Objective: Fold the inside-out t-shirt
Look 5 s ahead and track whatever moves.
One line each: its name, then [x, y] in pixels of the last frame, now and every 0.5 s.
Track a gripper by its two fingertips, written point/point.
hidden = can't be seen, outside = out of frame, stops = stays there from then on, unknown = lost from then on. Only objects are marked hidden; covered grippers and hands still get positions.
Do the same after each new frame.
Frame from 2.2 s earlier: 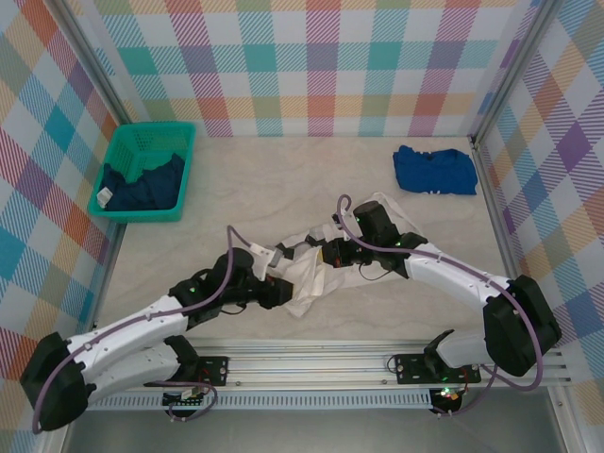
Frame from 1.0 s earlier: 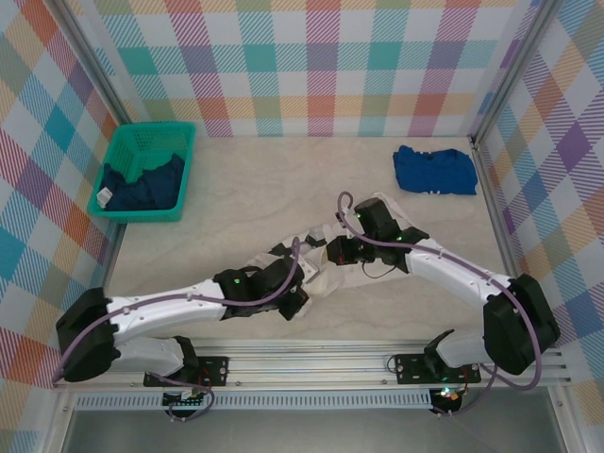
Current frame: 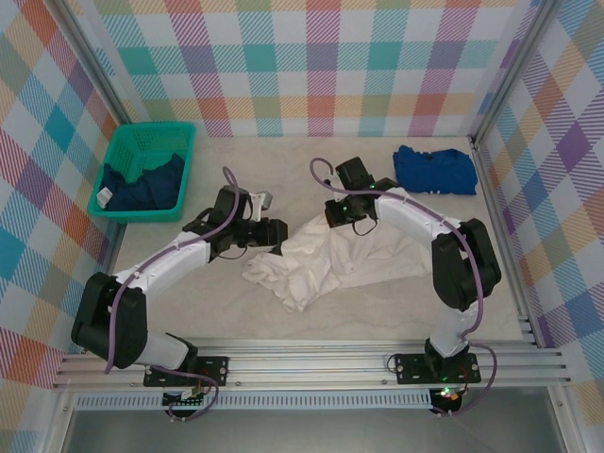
robot's left gripper: [277, 233]/[287, 232] [294, 259]/[303, 260] [309, 287]/[317, 291] [314, 257]/[322, 259] [321, 297]/[322, 298] [314, 290]/[318, 294] [313, 289]/[318, 293] [313, 289]/[317, 292] [314, 276]/[320, 281] [326, 269]/[333, 272] [325, 271]/[334, 273]
robot's right gripper: [330, 217]/[330, 217] [341, 225]/[341, 225] [371, 266]/[371, 266] [370, 265]/[370, 265] [357, 254]/[368, 254] [337, 275]/[346, 274] [336, 281]/[346, 279] [337, 278]/[337, 278] [340, 277]/[340, 277] [335, 269]/[336, 269] [343, 270]/[351, 268]

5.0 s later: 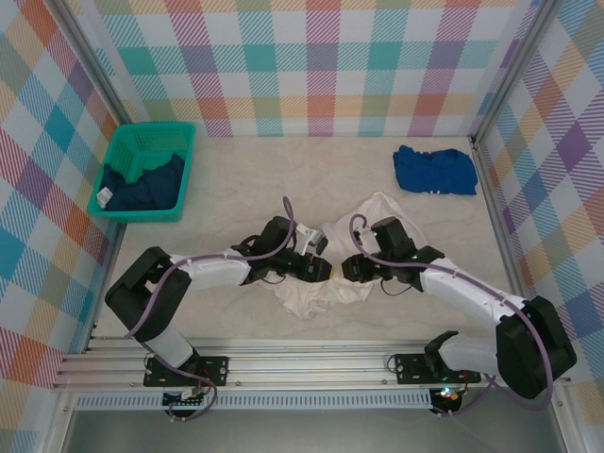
white t-shirt: [342, 256] [342, 256] [342, 256] [342, 255] [342, 255] [342, 255] [342, 255] [342, 255] [337, 253] [331, 251] [330, 250]
robot's left gripper: [325, 270]/[334, 273] [312, 270]/[323, 275] [321, 275]/[332, 281] [330, 280]/[340, 287] [334, 274]/[345, 281] [334, 272]/[342, 276] [334, 277]/[341, 281] [339, 278]/[340, 279] [308, 247]/[309, 247] [244, 209]/[244, 209] [233, 204]/[233, 204]
robot's right gripper: [343, 270]/[351, 268] [341, 287]/[352, 285] [349, 298]/[354, 297] [347, 283]/[347, 283] [350, 274]/[350, 274] [351, 274]/[351, 274] [351, 274]/[351, 274] [350, 274]/[350, 274] [340, 238]/[348, 238] [385, 221]/[402, 226] [378, 197]/[396, 197]

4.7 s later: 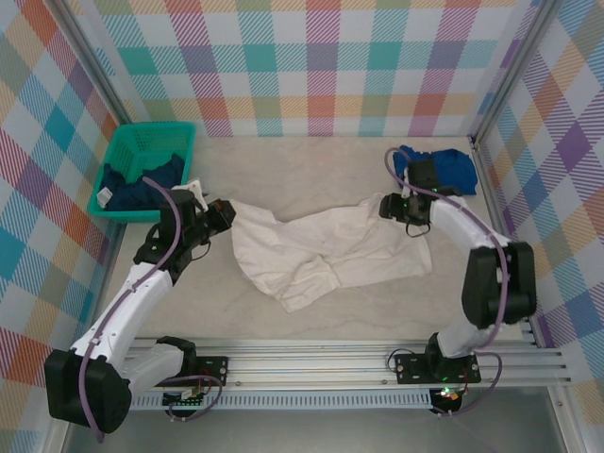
white t-shirt: [329, 250] [330, 250] [330, 250] [304, 209] [309, 231] [311, 241] [311, 241] [311, 241] [300, 241] [288, 242] [277, 243]
robot's left gripper: [231, 206]/[231, 206] [234, 206]/[234, 206] [234, 205]/[234, 205] [189, 148]/[189, 148] [210, 228]/[210, 228] [216, 235]/[216, 235] [216, 235]/[216, 235] [210, 235]/[210, 235] [209, 236]/[209, 236] [187, 221]/[187, 221] [159, 206]/[160, 206]
robot's right gripper: [385, 211]/[402, 215] [380, 196]/[396, 196] [386, 197]/[389, 197] [410, 153]/[410, 153] [397, 270]/[404, 275] [376, 240]/[391, 241] [372, 234]/[389, 231] [390, 232]/[399, 230] [399, 229]/[400, 229] [388, 213]/[388, 213] [379, 221]/[379, 221]

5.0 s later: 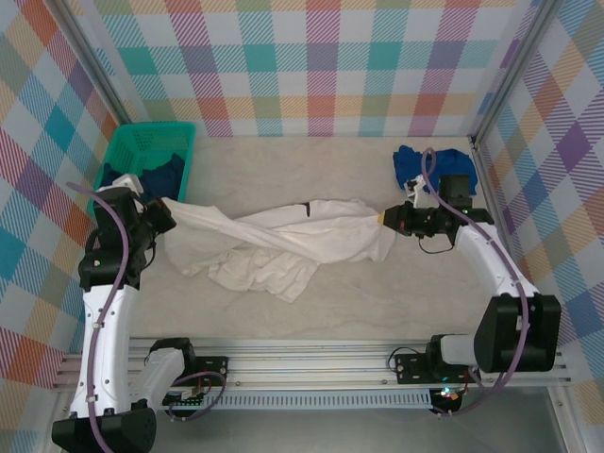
white t-shirt: [277, 243] [279, 244] [279, 244] [279, 244] [279, 244] [279, 244] [279, 244] [279, 244] [273, 216] [256, 160] [256, 182]
robot's left gripper: [159, 206]/[160, 206] [167, 207]/[167, 207] [168, 207]/[168, 207] [169, 207]/[169, 207] [170, 208]/[170, 208] [170, 206]/[170, 206] [170, 206]/[170, 206] [170, 206]/[170, 206] [150, 177]/[150, 177] [33, 56]/[34, 56] [40, 72]/[40, 71]
robot's right gripper: [379, 220]/[379, 220] [368, 234]/[369, 235] [366, 238]/[374, 241] [366, 248]/[374, 250] [367, 237]/[372, 238] [365, 230]/[370, 232] [365, 233]/[369, 234] [367, 235]/[369, 236] [386, 175]/[386, 175] [449, 98]/[449, 98] [468, 121]/[468, 121]

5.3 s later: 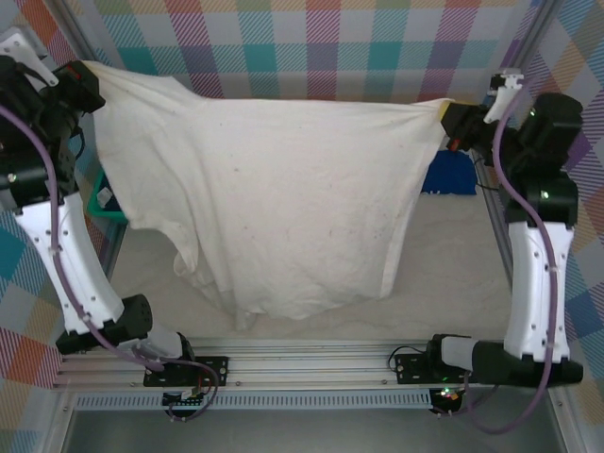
white t-shirt: [268, 193] [245, 126] [245, 194] [269, 219] [283, 247] [282, 247] [281, 247] [285, 238] [285, 232] stops
robot's left gripper: [80, 68]/[80, 68] [56, 48]/[56, 48] outside [122, 62]/[122, 62] [193, 136]/[206, 129] [217, 172]/[231, 164] [227, 196]/[242, 189] [240, 179]/[254, 172] [250, 162]/[266, 156] [238, 189]/[256, 180] [228, 263]/[248, 254]
robot's right gripper: [446, 105]/[446, 105] [457, 97]/[457, 97] [481, 125]/[481, 125] [439, 96]/[439, 96] [377, 135]/[388, 137] [358, 188]/[373, 189] [355, 184]/[369, 188] [363, 170]/[373, 175] [361, 163]/[373, 168] [367, 231]/[386, 232] [376, 275]/[396, 276]

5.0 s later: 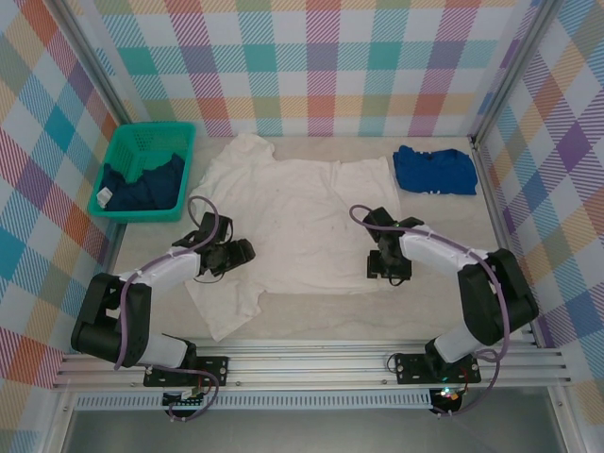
robot's right gripper: [376, 274]/[396, 276] [395, 277]/[405, 277] [414, 270]/[414, 270] [422, 248]/[425, 248] [387, 281]/[405, 282] [391, 279]/[401, 281] [412, 276]/[415, 276] [405, 272]/[415, 275] [392, 286]/[403, 290] [412, 275]/[413, 275] [422, 271]/[425, 272]

